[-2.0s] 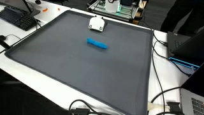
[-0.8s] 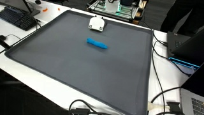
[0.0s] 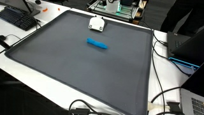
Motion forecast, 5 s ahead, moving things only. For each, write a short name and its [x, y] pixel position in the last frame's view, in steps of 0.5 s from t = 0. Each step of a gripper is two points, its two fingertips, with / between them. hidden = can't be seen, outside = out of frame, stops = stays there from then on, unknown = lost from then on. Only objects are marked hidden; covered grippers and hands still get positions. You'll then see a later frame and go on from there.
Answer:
white dough scraper: [97, 24] [97, 24] [97, 24] [97, 24] [97, 24] [97, 24] [96, 24] [96, 24] [95, 24] [96, 20] [101, 14]
gripper: [104, 1]/[105, 6] [102, 6]/[102, 10] [101, 10]/[100, 16] [101, 15]/[100, 21] [100, 18]/[98, 24] [99, 20]/[97, 26] [98, 23]/[96, 27] [97, 25]/[97, 26] [97, 25]/[96, 26] [97, 22]/[97, 22] [104, 15]/[104, 15]

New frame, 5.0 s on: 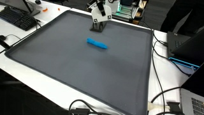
white dough scraper: [101, 14] [106, 19] [107, 26] [106, 28] [107, 29] [107, 34] [105, 37] [103, 41] [103, 44] [102, 45] [103, 46]
gripper: [104, 15]/[104, 15] [109, 18]/[109, 19] [108, 26]/[109, 26] [108, 27]/[108, 27] [108, 28]/[108, 28] [108, 32]/[109, 32] [105, 36]/[106, 36] [104, 39]/[105, 39] [104, 41]/[104, 42] [103, 43]/[104, 43] [103, 43]/[104, 44]

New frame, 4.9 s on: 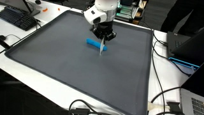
white dough scraper: [102, 46] [104, 45] [107, 45] [107, 44] [104, 43] [101, 42] [99, 42] [99, 41] [98, 40] [98, 41] [99, 42]
gripper: [103, 44]/[104, 44] [105, 43]/[106, 43] [110, 43]/[110, 43] [109, 42]/[110, 42] [104, 40]/[105, 40] [101, 40]/[102, 40] [101, 39]/[102, 39] [100, 38]/[101, 38] [99, 38]/[100, 38] [100, 39]/[100, 39] [100, 40]/[101, 40]

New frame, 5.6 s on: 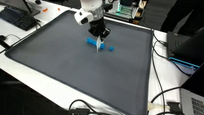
white dough scraper: [100, 43] [102, 43] [101, 43] [98, 41] [95, 39] [95, 39] [96, 40] stops
gripper: [101, 41]/[102, 41] [103, 41]/[104, 41] [103, 40]/[103, 40] [98, 37]/[99, 37] [96, 37]/[97, 37] [97, 37]/[98, 37] stops

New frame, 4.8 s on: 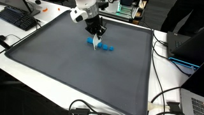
white dough scraper: [97, 41] [95, 39] [93, 37] [91, 35] [92, 37] [93, 38] [94, 39] [95, 39] [95, 37] [96, 34] [98, 27]
gripper: [98, 39]/[99, 39] [97, 37]/[97, 37] [93, 34]/[94, 34] [93, 33]/[93, 34] [94, 35]/[94, 35] [95, 36]/[95, 36] [95, 37]/[96, 37] [97, 37]/[97, 37] [97, 36]/[97, 36] [98, 32]/[98, 32] [101, 26]/[101, 26]

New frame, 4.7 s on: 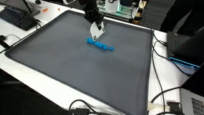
white dough scraper: [97, 31] [98, 23] [98, 19] [98, 20] [96, 21] [95, 22] stops
gripper: [99, 29]/[100, 29] [101, 23]/[101, 23] [101, 19]/[101, 19] [100, 21]/[100, 21] [98, 23]/[98, 23] stops

